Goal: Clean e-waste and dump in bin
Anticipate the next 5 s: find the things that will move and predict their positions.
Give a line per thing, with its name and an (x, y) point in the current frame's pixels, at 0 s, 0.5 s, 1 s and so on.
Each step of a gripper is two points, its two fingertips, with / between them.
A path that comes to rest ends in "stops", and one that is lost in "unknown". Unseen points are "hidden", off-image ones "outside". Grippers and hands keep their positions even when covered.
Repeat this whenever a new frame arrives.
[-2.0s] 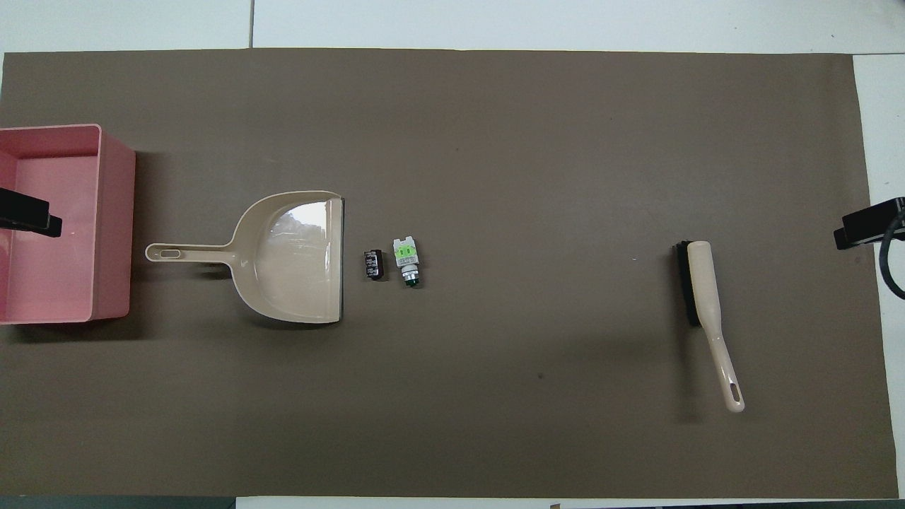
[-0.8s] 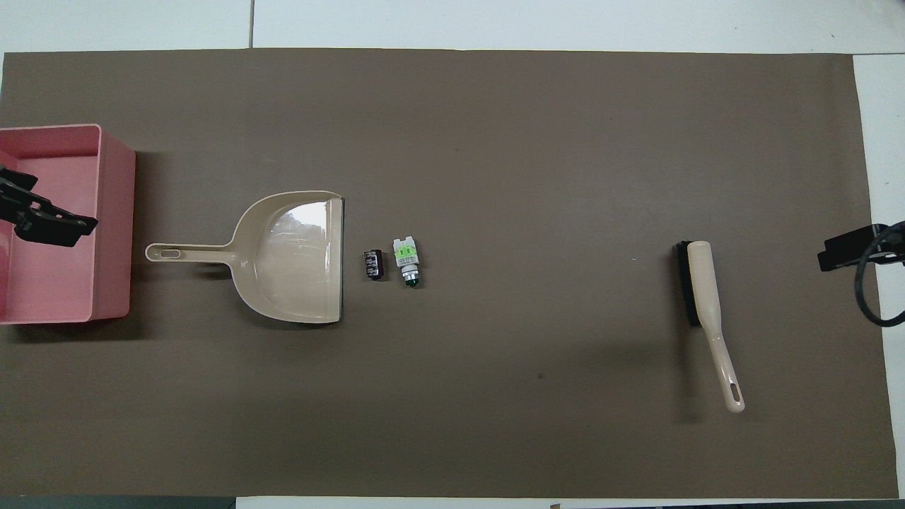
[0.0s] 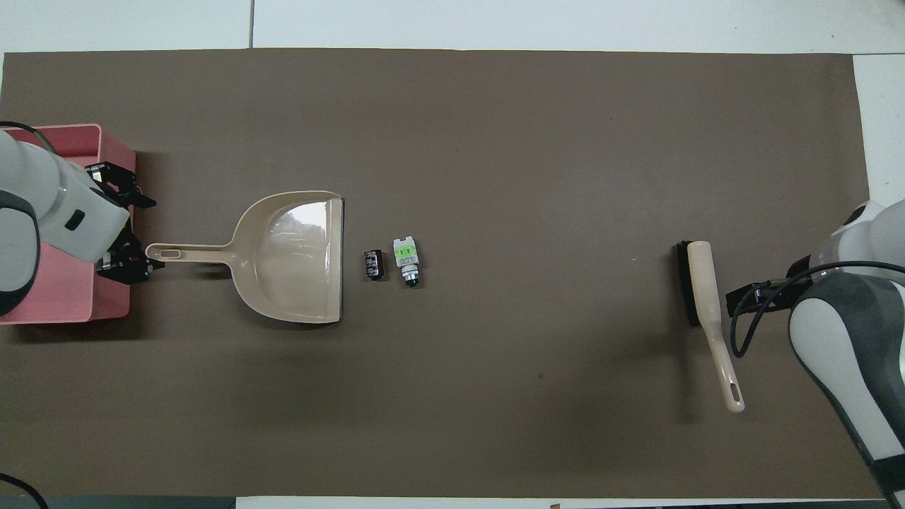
beige dustpan: (280, 256) (280, 256) (280, 256) (280, 256) (280, 256) (280, 251) (274, 241) (269, 240) (273, 251) (279, 261) (283, 266)
beige hand brush with black bristles: (707, 314) (707, 314) (707, 314) (707, 314) (707, 314) (709, 314) (708, 309) (675, 292) (603, 285) (525, 289) (472, 289)
robot's left gripper: (155, 262)/(148, 207) (192, 271)/(186, 218) (200, 277)/(193, 228) (207, 277)/(198, 231) (213, 275)/(205, 230) (218, 263)/(215, 240) (214, 258)/(212, 239) (190, 246)/(191, 227) (210, 256)/(211, 237) (211, 267)/(212, 248) (214, 271)/(215, 253)
robot's right gripper: (788, 307)/(730, 311) (761, 332)/(706, 335) (743, 344)/(690, 347) (736, 346)/(688, 348) (740, 350)/(696, 352) (736, 351)/(701, 352) (718, 351)/(704, 352) (700, 323)/(685, 326) (622, 328)/(608, 332) (530, 324)/(515, 326) (488, 327)/(474, 328)

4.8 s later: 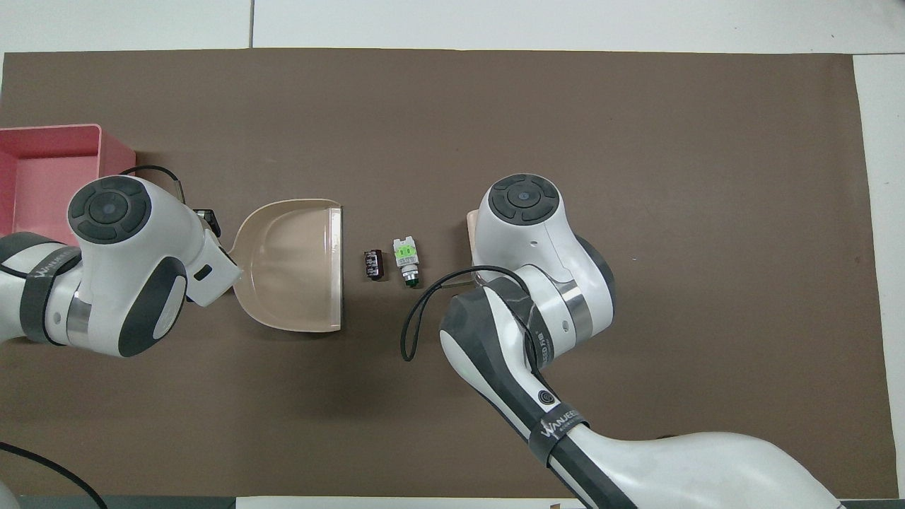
beige hand brush with black bristles: (485, 286) (458, 292) (446, 293) (426, 300) (397, 300) (369, 300) (348, 300) (330, 299) (335, 289) (422, 266) (590, 277)
small black capacitor: (373, 264) (373, 264) (373, 264) (373, 264) (363, 266) (349, 268) (327, 272) (308, 279) (311, 279) (313, 277) (295, 258)
green and white push-button switch: (407, 260) (407, 260) (407, 260) (406, 260) (386, 259) (372, 257) hidden hidden hidden (332, 262) (312, 239)
robot's left gripper: (213, 270)/(214, 251) (219, 272)/(219, 253) (220, 274)/(220, 255) (228, 279)/(229, 260) (229, 280)/(229, 261) (229, 279)/(229, 261) (229, 280)/(229, 261) (229, 279)/(229, 261) (225, 274)/(227, 256) (223, 272)/(225, 253) (216, 257)/(217, 238)
robot's right gripper: (500, 321)/(486, 322) (474, 333)/(460, 334) (461, 333)/(447, 334) (440, 343)/(425, 343) (415, 347)/(400, 347) (385, 341)/(370, 340) (363, 346)/(348, 344) (341, 352)/(326, 349) (342, 352)/(327, 349) (444, 330)/(428, 330) (617, 326)/(601, 327)

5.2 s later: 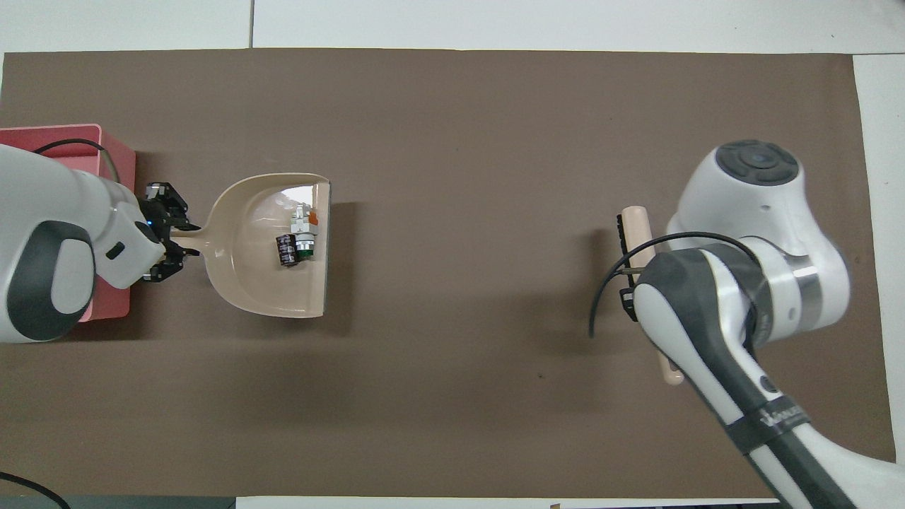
beige dustpan: (259, 245) (134, 245) (11, 243) hidden (1, 233) (2, 236) (49, 232) (201, 230) (234, 228) (244, 229) (250, 232)
beige hand brush with black bristles: (648, 284) (714, 285) (716, 295) stops
small black capacitor: (287, 250) (162, 252) (10, 258) hidden (88, 253) hidden hidden hidden hidden hidden hidden
green and white push-button switch: (304, 230) (183, 227) (31, 228) hidden (89, 215) (91, 209) hidden hidden hidden hidden hidden
robot's left gripper: (189, 249)/(190, 228) (60, 247)/(62, 225) outside outside outside outside outside (122, 222)/(127, 201) (164, 226)/(166, 207) (177, 230)/(179, 211) (187, 234)/(189, 215)
robot's right gripper: (658, 324)/(642, 325) (737, 320)/(722, 322) (730, 333)/(716, 334) (741, 335)/(712, 336) (771, 296)/(714, 300) (840, 263)/(770, 267) (884, 260)/(810, 259) outside/(833, 243) outside/(854, 239) outside/(859, 238) outside/(852, 234)

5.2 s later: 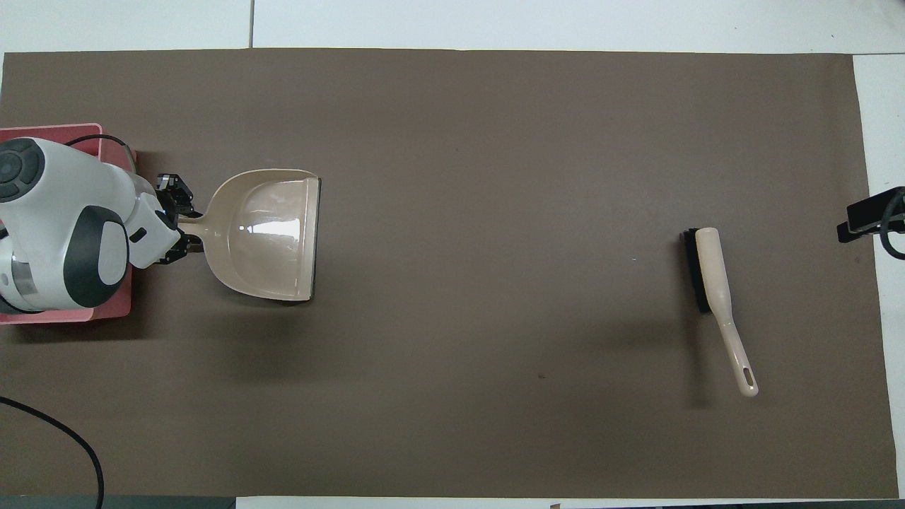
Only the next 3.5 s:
robot's left gripper: (190, 237)/(193, 214) (178, 239)/(170, 189) (169, 268)/(131, 231) (124, 239)/(65, 226) (40, 226)/outside (48, 236)/outside (40, 235)/outside (42, 232)/outside

